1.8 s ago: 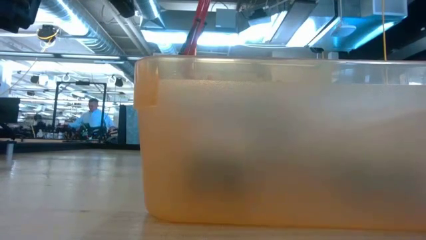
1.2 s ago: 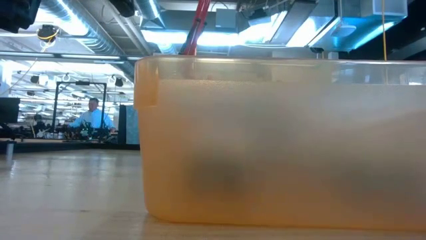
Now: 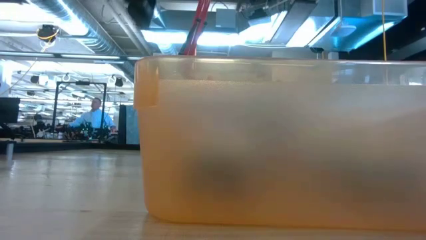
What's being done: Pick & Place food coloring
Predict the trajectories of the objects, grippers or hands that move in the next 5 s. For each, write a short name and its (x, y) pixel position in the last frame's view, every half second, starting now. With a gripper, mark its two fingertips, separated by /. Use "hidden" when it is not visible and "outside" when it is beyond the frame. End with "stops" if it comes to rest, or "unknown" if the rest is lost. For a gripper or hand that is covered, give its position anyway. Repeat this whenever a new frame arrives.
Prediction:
small food coloring bottle: hidden hidden hidden hidden (271, 61) (272, 102) (272, 135) (272, 134) (273, 142) (289, 179) (292, 183)
left gripper: outside outside outside outside (270, 54)/(256, 62) (270, 90)/(257, 95) (270, 119)/(256, 121) (269, 118)/(256, 121) (267, 117)/(254, 119) (266, 115)/(258, 115) (286, 80)/(272, 86)
right gripper: outside (296, 47)/(321, 55) (306, 52)/(330, 58) (316, 56)/(339, 62) (324, 60)/(346, 65) stops

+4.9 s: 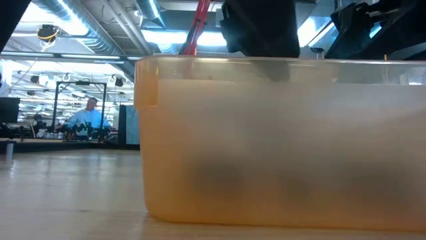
left gripper: (280, 81)/(268, 85) (313, 79)/(288, 87) (293, 124)/(274, 121) (305, 116)/(283, 116) (334, 104)/(302, 107) (332, 105)/(300, 109) (322, 139)/(292, 137) (305, 171)/(282, 161) (290, 179)/(275, 167) (292, 181)/(278, 170) (297, 185)/(284, 174)

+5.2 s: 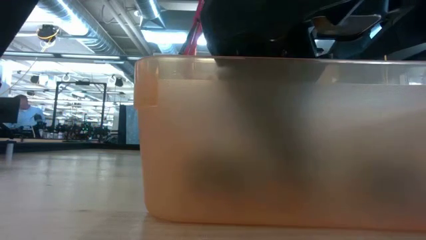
small food coloring bottle: (292, 183) (296, 181) (301, 179) (287, 157) (285, 104) (284, 51) (306, 29) (328, 7) (343, 2) (346, 2) (352, 27)
left gripper: (300, 185)/(286, 176) (304, 184)/(291, 176) (308, 183)/(295, 176) (293, 161)/(280, 156) (292, 108)/(277, 101) (292, 55)/(274, 47) outside outside outside outside (216, 19)/(231, 15)
right gripper: (324, 60)/(346, 65) (324, 60)/(346, 65) (324, 60)/(346, 65) (325, 55)/(343, 62) (326, 32)/(330, 48) (328, 8)/(317, 33) outside outside outside (339, 0)/(370, 4) (338, 18)/(369, 23)

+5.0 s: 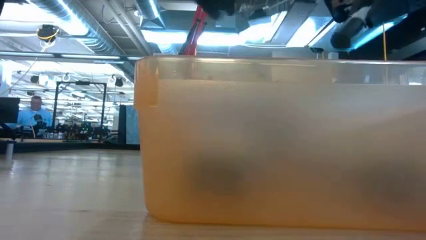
small food coloring bottle: (352, 29) hidden hidden hidden hidden hidden hidden hidden hidden hidden (331, 177)
left gripper: (216, 19)/(231, 15) (148, 79)/(163, 71) (64, 143)/(91, 133) (59, 143)/(87, 131) (66, 142)/(93, 129) (60, 143)/(89, 131) (54, 144)/(85, 132) (49, 144)/(81, 133) (44, 145)/(79, 135) stops
right gripper: (338, 19)/(369, 25) (346, 92)/(369, 94) (330, 134)/(353, 135) (331, 145)/(355, 147) (339, 153)/(362, 155) (333, 155)/(356, 156) (326, 156)/(350, 157) (312, 156)/(335, 157) (291, 153)/(312, 156) (287, 155)/(307, 158) (306, 164)/(319, 171)

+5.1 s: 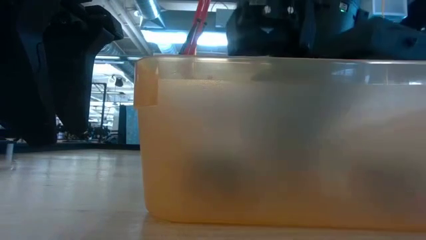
small food coloring bottle: (331, 177) (326, 183) (298, 185) (274, 185) (264, 185) (267, 185) (269, 185) stops
right gripper: (309, 165)/(321, 173) (304, 170)/(316, 179) (282, 171)/(297, 179) (264, 164)/(295, 171) (256, 157)/(300, 164) outside outside outside outside outside outside

